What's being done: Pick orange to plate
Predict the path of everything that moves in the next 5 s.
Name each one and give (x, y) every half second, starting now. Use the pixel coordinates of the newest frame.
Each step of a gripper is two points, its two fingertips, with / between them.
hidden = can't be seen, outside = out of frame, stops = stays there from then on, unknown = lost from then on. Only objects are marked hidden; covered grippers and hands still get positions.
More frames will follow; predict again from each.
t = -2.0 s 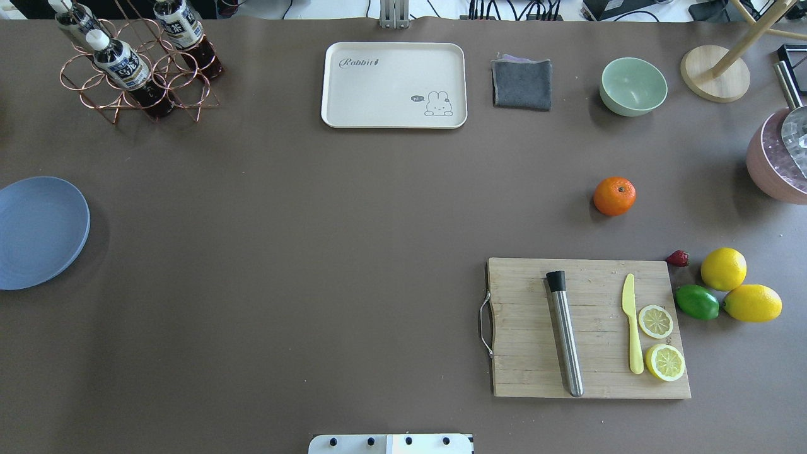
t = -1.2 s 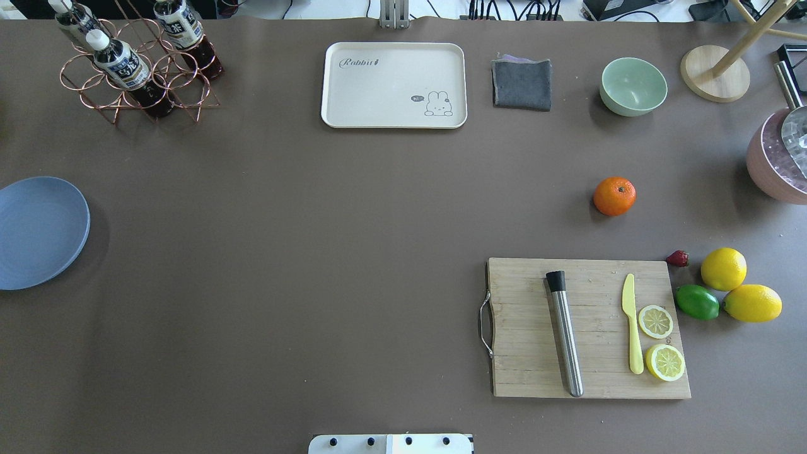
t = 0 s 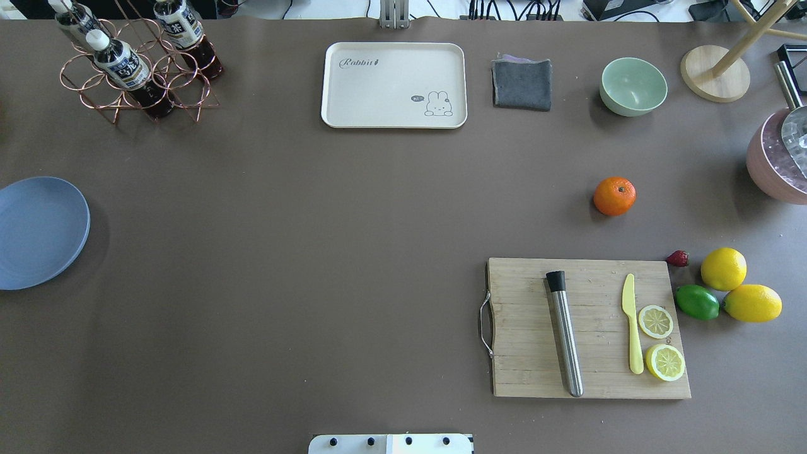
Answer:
robot's right gripper: outside outside outside outside outside outside outside outside (804, 187)/outside (798, 189)/outside (794, 187)/outside

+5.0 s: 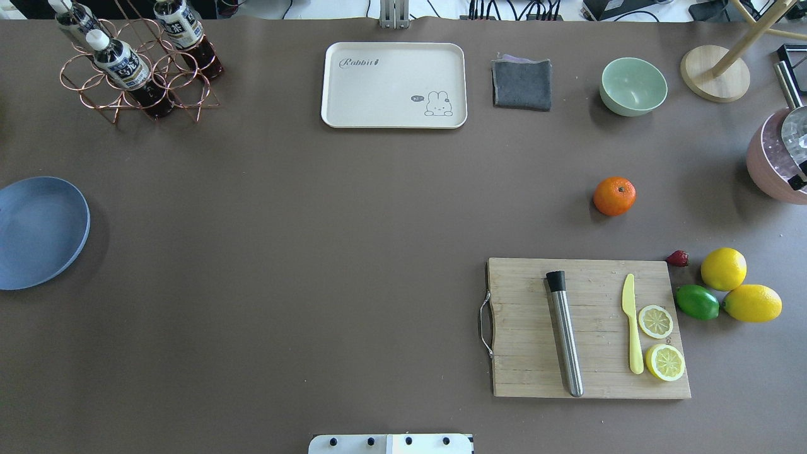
blue plate: (28, 233) (30, 223) (87, 201) (149, 178) (258, 192) (352, 225) (382, 260) (389, 265) stops
orange: (614, 195) (614, 195) (614, 195) (614, 195) (614, 195) (614, 195) (614, 195) (614, 195) (614, 195) (584, 188) (520, 187)
robot's left gripper: outside outside (12, 194)/(14, 194) (77, 168)/(79, 168) (200, 197)/(202, 197) (298, 237)/(300, 236) (324, 270)/(326, 270) (328, 274)/(330, 273) (326, 272)/(337, 269) (313, 253)/(338, 247) (249, 201)/(274, 195)
robot's right gripper: (793, 187)/outside (791, 185)/outside (784, 178)/outside (726, 156)/(767, 152) (658, 160)/(700, 159) (620, 172)/(662, 170) (603, 182)/(644, 179) (594, 194)/(635, 189) (592, 196)/(631, 191) (577, 184)/(610, 181) (500, 181)/(536, 183)

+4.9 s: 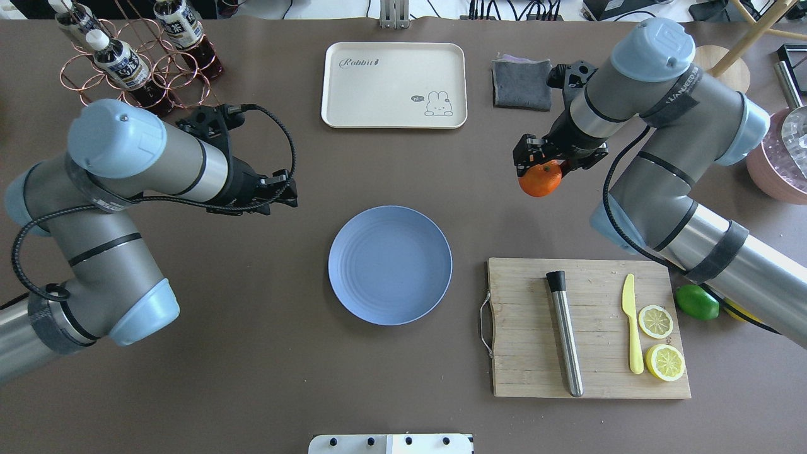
orange: (540, 177) (447, 230) (393, 266) stops
robot's left gripper: (267, 209)/(292, 202) (172, 175)/(198, 172) (143, 172)/(172, 168) (136, 174)/(167, 171) (115, 170)/(162, 165) (6, 137)/(57, 142) outside outside outside outside outside
robot's right gripper: (516, 175)/(552, 176) (420, 229)/(458, 233) (370, 262)/(408, 267) (368, 266)/(406, 270) (370, 255)/(416, 261) (462, 189)/(508, 195) (656, 141)/(701, 139) outside outside outside outside

